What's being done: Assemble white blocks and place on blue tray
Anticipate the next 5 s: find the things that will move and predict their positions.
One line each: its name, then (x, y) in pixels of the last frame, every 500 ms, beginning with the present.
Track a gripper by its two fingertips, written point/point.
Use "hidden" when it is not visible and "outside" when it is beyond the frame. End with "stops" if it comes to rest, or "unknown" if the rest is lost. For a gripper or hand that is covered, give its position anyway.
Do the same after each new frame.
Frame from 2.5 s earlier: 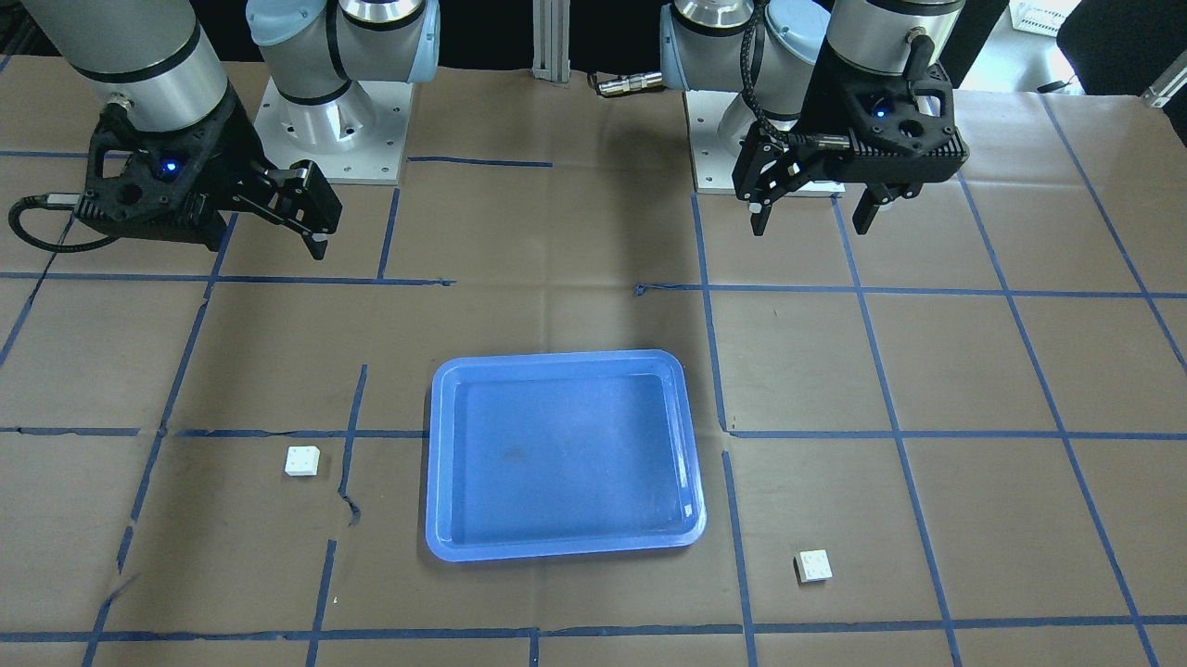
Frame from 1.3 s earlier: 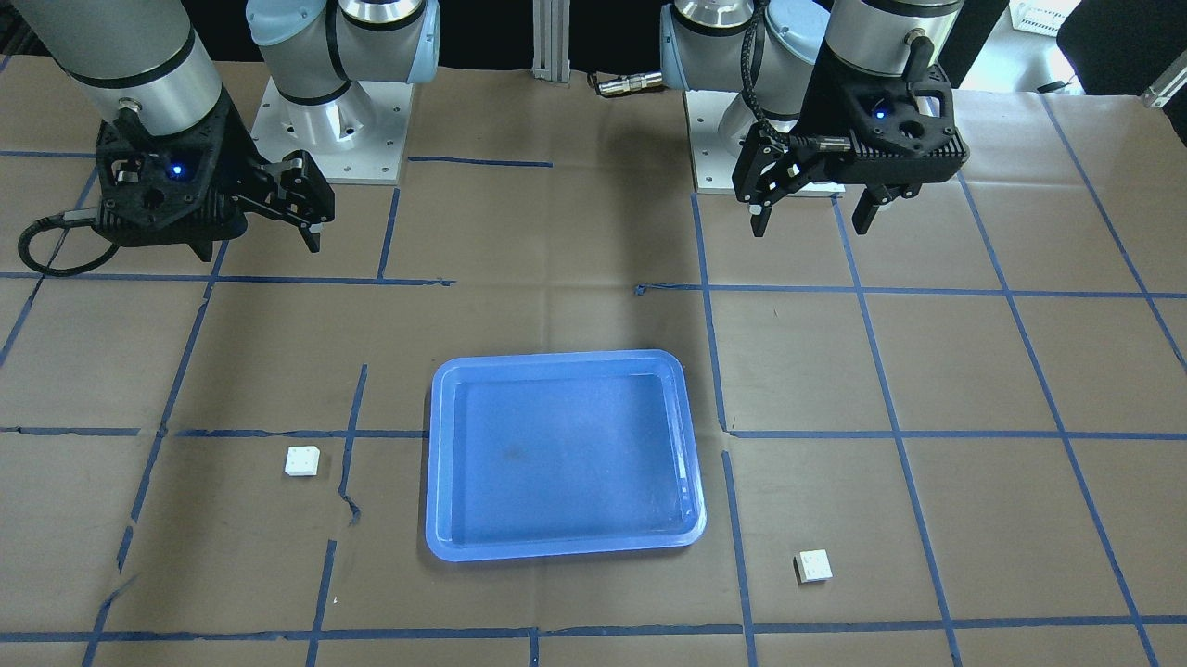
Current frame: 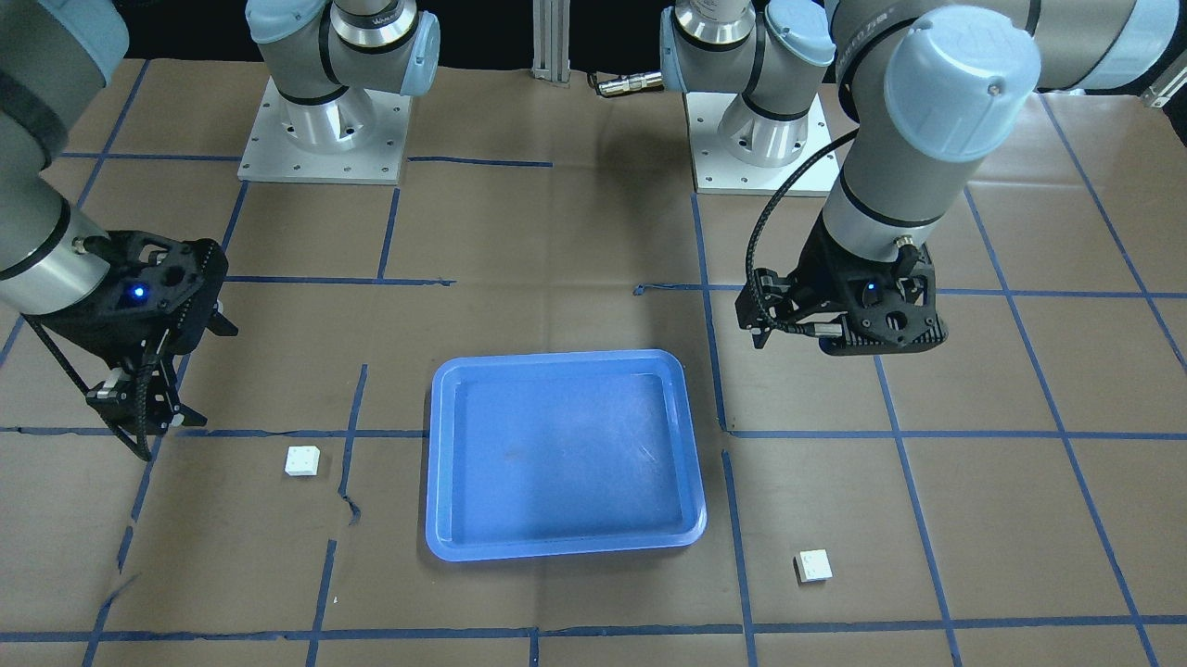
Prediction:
white block: (302, 459) (302, 459) (302, 459) (302, 459) (302, 459) (302, 459) (302, 455) (297, 451) (290, 446) stops
white block: (812, 565) (812, 565) (812, 565) (814, 566) (815, 568) (822, 569) (826, 556) (772, 527) (688, 490) (605, 453) (575, 439)
robot's left gripper: (845, 337)/(760, 341) (841, 421)/(763, 423) (863, 486)/(788, 487) (860, 542)/(790, 544) (853, 559)/(787, 561) (842, 562)/(797, 563) (837, 559)/(809, 558) (789, 525)/(763, 512) (666, 480)/(650, 458) (598, 458)/(593, 433) (572, 450)/(570, 426)
robot's right gripper: (231, 337)/(200, 419) (258, 373)/(239, 452) (289, 400)/(276, 470) (297, 409)/(286, 475) (304, 412)/(295, 477) (306, 416)/(299, 474) (307, 433)/(303, 465) (301, 442)/(298, 467) (285, 434)/(278, 461) (285, 426)/(274, 454) (288, 424)/(278, 451)

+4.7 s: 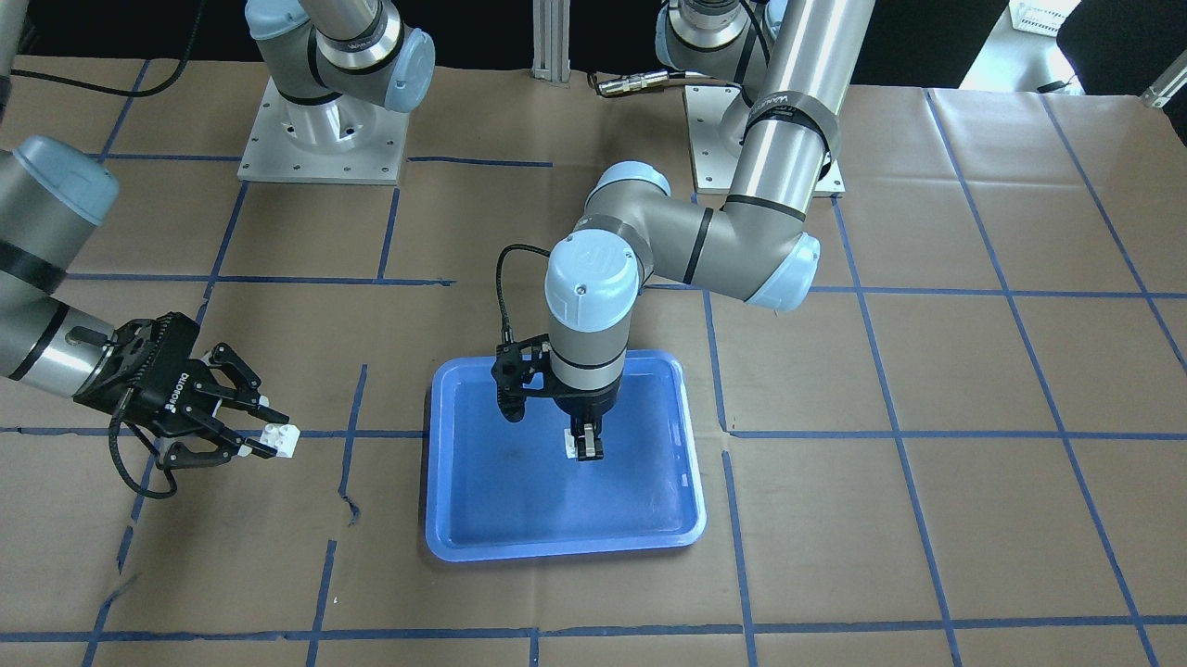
white block: (280, 439) (290, 436) (300, 433) (310, 430) (373, 422) (457, 420) (517, 420) (525, 425) (534, 430) stops
robot's left gripper: (585, 454)/(582, 430) (571, 447)/(570, 424) (572, 448)/(570, 415) (579, 443)/(574, 380) (622, 338)/(609, 272) (697, 294)/(655, 232) (793, 256)/(702, 233) (830, 217)/(735, 213) (830, 212)/(737, 206) (843, 211)/(751, 207) (843, 213)/(750, 209)
robot's right gripper: (286, 425)/(275, 453) (290, 423)/(280, 450) (294, 421)/(284, 448) (314, 415)/(306, 443) (379, 409)/(372, 436) (472, 408)/(466, 433) (527, 410)/(524, 434) (537, 417)/(534, 441) stops

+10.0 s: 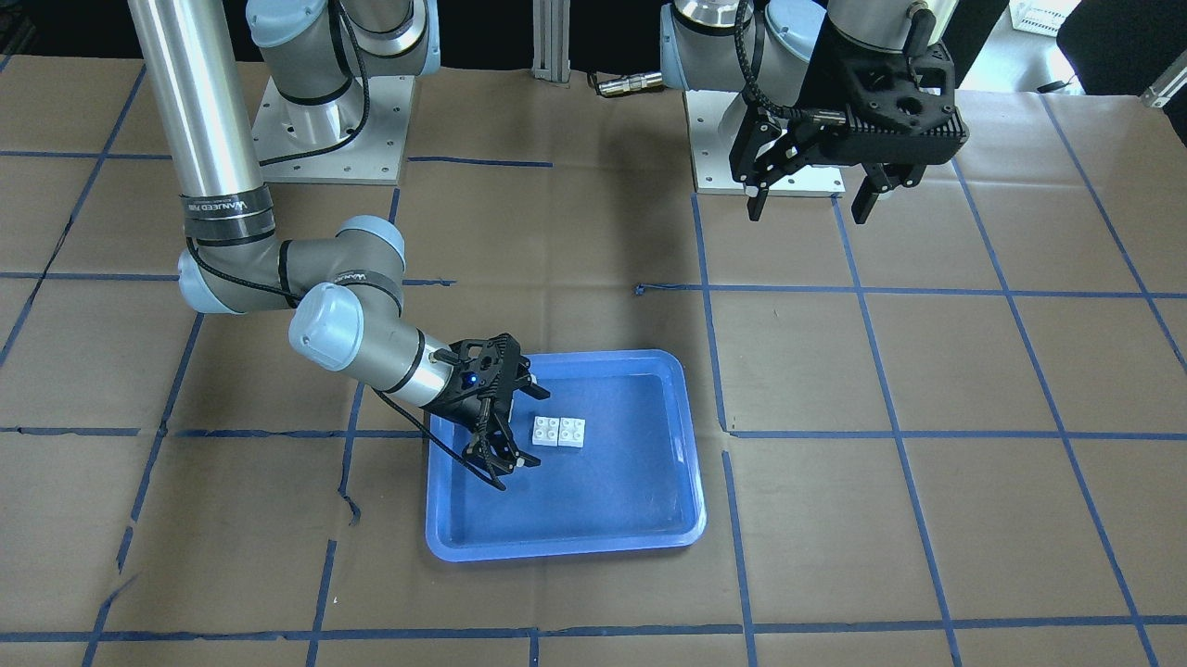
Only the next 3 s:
robot's right gripper: (546, 402)/(537, 461) (513, 395)/(489, 461) (440, 366)/(387, 428) (369, 328)/(285, 367) (324, 273)/(226, 283) (323, 231)/(224, 233) (325, 232)/(228, 234)

